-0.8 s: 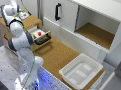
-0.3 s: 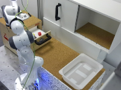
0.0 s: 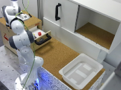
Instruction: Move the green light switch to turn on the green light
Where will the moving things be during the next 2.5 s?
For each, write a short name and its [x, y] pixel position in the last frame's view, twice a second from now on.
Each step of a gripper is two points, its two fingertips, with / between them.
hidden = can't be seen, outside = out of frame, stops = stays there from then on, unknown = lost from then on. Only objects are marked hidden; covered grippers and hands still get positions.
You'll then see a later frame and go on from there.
gripper: [16, 25]/[16, 25] [16, 25]/[16, 25] [16, 21]/[16, 21] [19, 18]/[17, 19] [24, 18]/[18, 21] [29, 19]/[23, 22]

